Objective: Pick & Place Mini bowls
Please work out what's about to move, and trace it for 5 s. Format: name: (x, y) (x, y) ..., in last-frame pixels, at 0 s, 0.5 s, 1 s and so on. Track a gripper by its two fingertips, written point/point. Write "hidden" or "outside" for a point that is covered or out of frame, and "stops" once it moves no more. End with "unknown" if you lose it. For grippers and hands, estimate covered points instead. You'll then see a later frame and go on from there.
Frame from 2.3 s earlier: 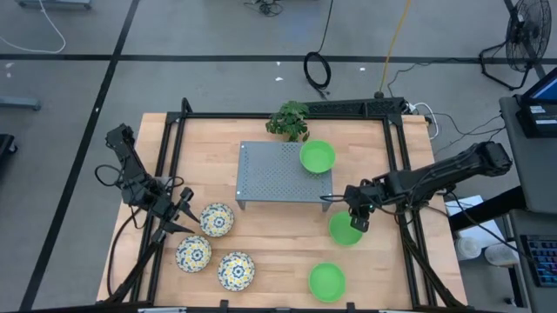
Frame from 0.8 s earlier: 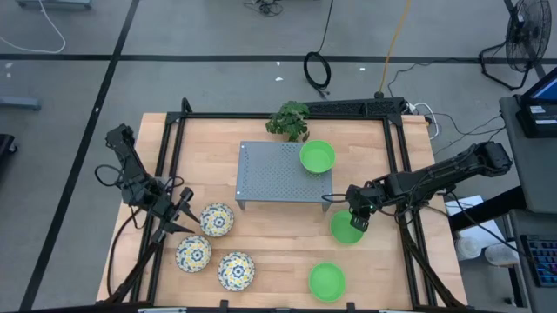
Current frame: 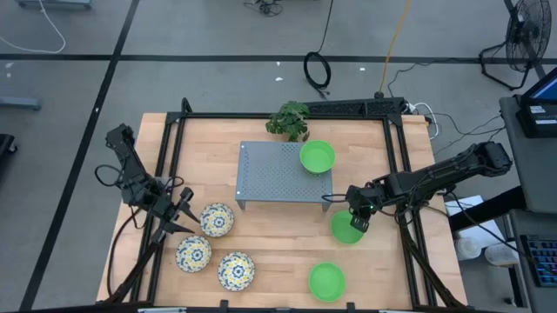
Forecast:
green mini bowl: (347, 227) (349, 228) (351, 229) (351, 230) (346, 229) (339, 229) (335, 227) (327, 218) (316, 179) (305, 142) (311, 130)
robot's right gripper: (352, 216)/(354, 212) (353, 214)/(353, 214) (354, 215)/(354, 215) (351, 217)/(351, 217) (347, 214)/(347, 214) (339, 213)/(339, 213) (336, 211)/(336, 211) (332, 203)/(332, 203) (326, 160)/(326, 160) (311, 120)/(311, 120) (321, 120)/(321, 120)

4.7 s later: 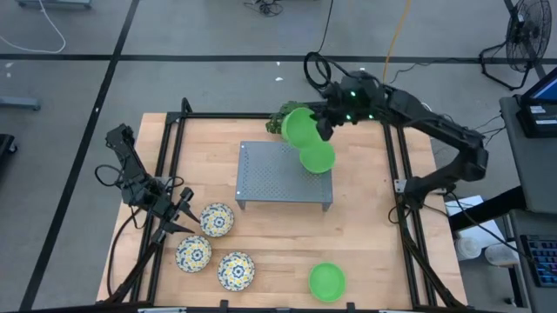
green mini bowl: (301, 128) (317, 132) (320, 143) (319, 148) (319, 150) stops
robot's right gripper: (312, 115)/(312, 115) (326, 122)/(326, 122) (330, 132)/(330, 132) (328, 137)/(328, 137) (327, 138)/(328, 138) (327, 138)/(328, 138) (327, 139)/(328, 138) (325, 139)/(329, 134) (320, 134)/(325, 129) (323, 143)/(327, 139) (321, 146)/(324, 142)

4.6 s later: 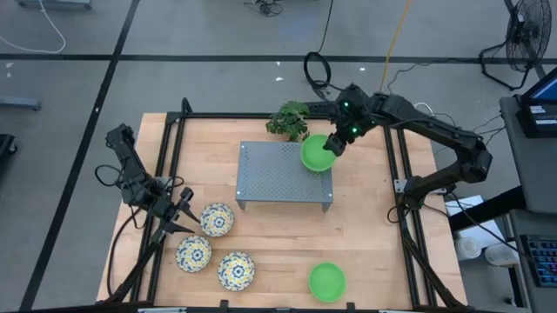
green mini bowl: (326, 282) (326, 282) (326, 282) (326, 282) (326, 282) (327, 281) (333, 275) (347, 255) (345, 247) stops
robot's right gripper: (324, 146)/(328, 142) (318, 146)/(322, 142) (321, 194)/(317, 187) (334, 250)/(330, 239) (337, 261)/(335, 251) (334, 273)/(332, 263) (334, 267)/(333, 258) (343, 235)/(345, 227) (335, 234)/(337, 225) (344, 233)/(346, 224) (346, 232)/(348, 225)

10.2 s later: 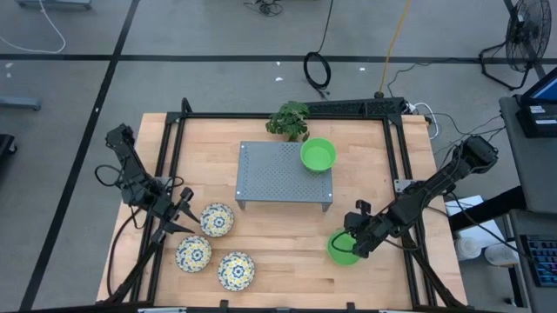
green mini bowl: (345, 248) (349, 255) (348, 260) (346, 268) (343, 274) (336, 270) (327, 261) (314, 239) (300, 183) (307, 141) (317, 139)
robot's right gripper: (345, 232)/(345, 231) (345, 239)/(345, 239) (342, 243)/(342, 243) (340, 250)/(340, 250) (335, 258)/(335, 258) (329, 251)/(329, 251) (325, 241)/(325, 241) (315, 219)/(315, 219) (304, 162)/(304, 162) (314, 121)/(314, 121) (325, 124)/(325, 124)

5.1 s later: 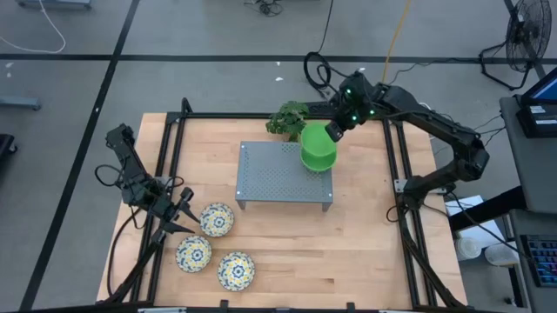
green mini bowl: (319, 140) (319, 148) (318, 154) stops
robot's right gripper: (327, 126)/(327, 126) (328, 133)/(328, 133) (325, 138)/(327, 137) (328, 134)/(330, 132) (349, 137)/(350, 134) (357, 155)/(358, 154) (348, 167)/(348, 165) (353, 190)/(352, 188) (362, 203)/(360, 200) (367, 200)/(367, 200) (361, 189)/(361, 189)

